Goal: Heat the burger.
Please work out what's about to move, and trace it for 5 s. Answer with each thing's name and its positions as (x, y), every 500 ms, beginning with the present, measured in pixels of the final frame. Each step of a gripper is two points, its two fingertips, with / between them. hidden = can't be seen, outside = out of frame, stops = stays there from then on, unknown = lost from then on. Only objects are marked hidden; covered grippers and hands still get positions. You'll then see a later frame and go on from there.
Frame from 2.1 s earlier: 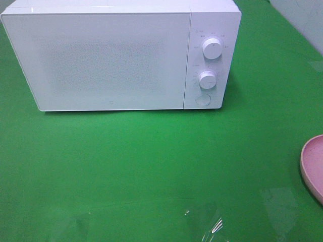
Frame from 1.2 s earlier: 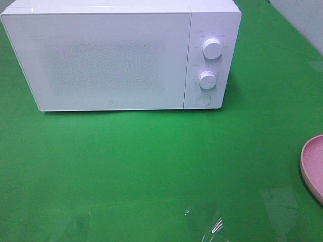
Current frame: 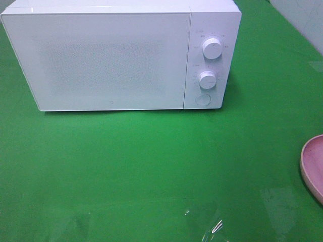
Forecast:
black robot gripper: outside (310, 56)/(315, 56) (290, 65)/(295, 65) (258, 78)/(263, 78) (228, 87)/(232, 87) (216, 90)/(220, 90) (221, 99)/(223, 102) (212, 110)/(212, 114) (204, 119)/(205, 123) (207, 103)/(207, 107) (205, 99)/(205, 103)

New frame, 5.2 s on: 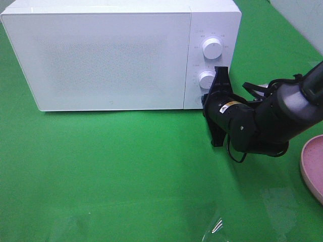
white microwave door: (103, 62) (103, 62) (103, 62) (103, 62) (103, 62) (90, 81) (72, 100) (59, 111) stops
black robot gripper: (204, 97)/(204, 101) (204, 97)/(205, 101) (204, 97)/(205, 101) (203, 98)/(203, 102) (200, 97)/(201, 101) (200, 97)/(200, 101) (199, 97)/(200, 101) (200, 97)/(200, 101) (201, 97)/(202, 101) (202, 102)/(202, 106) (199, 115)/(201, 118)

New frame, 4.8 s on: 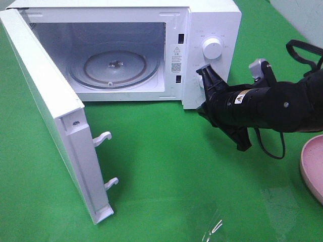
black robot gripper: (199, 108)/(200, 112) (208, 127)/(212, 128) (227, 150)/(232, 151) (256, 159)/(272, 157) (284, 160)/(308, 155) (287, 169)/(316, 161) (286, 176)/(315, 169) (295, 178)/(315, 174) (308, 177)/(316, 174) (319, 177)/(322, 174) (319, 172)/(322, 169)

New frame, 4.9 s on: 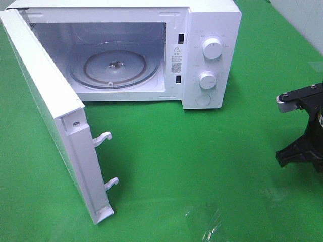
pink plate: hidden hidden hidden (322, 157) (322, 155) (314, 145) (292, 137) (271, 129) (245, 125) (215, 129) (201, 128)
burger: hidden hidden hidden hidden hidden hidden hidden hidden (246, 101) (211, 101) (195, 99)
black robot gripper: (320, 170)/(322, 168) (317, 176)/(322, 173) (317, 179)/(322, 176) (322, 189)/(322, 184) (322, 192)/(322, 186) (316, 184)/(316, 177) (298, 176)/(299, 169) (280, 169)/(281, 160) (261, 165)/(263, 156) (241, 168)/(242, 159) (234, 162)/(235, 153)

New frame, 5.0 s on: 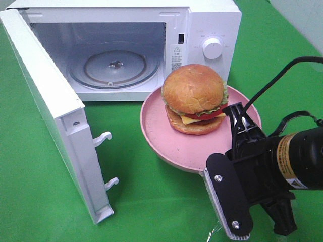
pink plate: (201, 128) (203, 134) (196, 133) (190, 133) (178, 128) (158, 123) (145, 113) (133, 102) (124, 92) (118, 82) (115, 75)
burger: (195, 99) (194, 107) (188, 107) (182, 107) (171, 104) (154, 101) (141, 91) (128, 79) (120, 69) (116, 60) (114, 53)
black robot gripper: (234, 162)/(235, 153) (244, 161)/(245, 153) (239, 160)/(240, 152) (234, 158)/(235, 151) (220, 150)/(221, 143) (199, 143)/(200, 136) (181, 132)/(182, 126) (164, 121)/(164, 114) (149, 110)/(150, 104) (140, 101)/(140, 95) (133, 94)/(133, 88)

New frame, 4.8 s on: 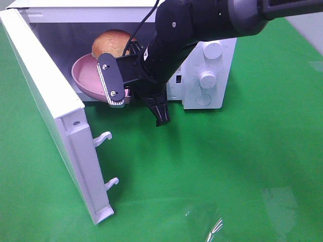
pink plate: (115, 77) (115, 73) (115, 70) (115, 66) (114, 67) stops
burger: (114, 54) (114, 52) (114, 49) (114, 47) (113, 48) stops
black robot gripper: (134, 96)/(135, 89) (131, 92)/(131, 86) (128, 89)/(128, 83) (124, 86)/(125, 79) (123, 87)/(123, 79) (119, 91)/(120, 73) (125, 100)/(127, 72) (137, 110)/(139, 77) (152, 120)/(154, 86) (180, 130)/(190, 100) (211, 140)/(232, 115)

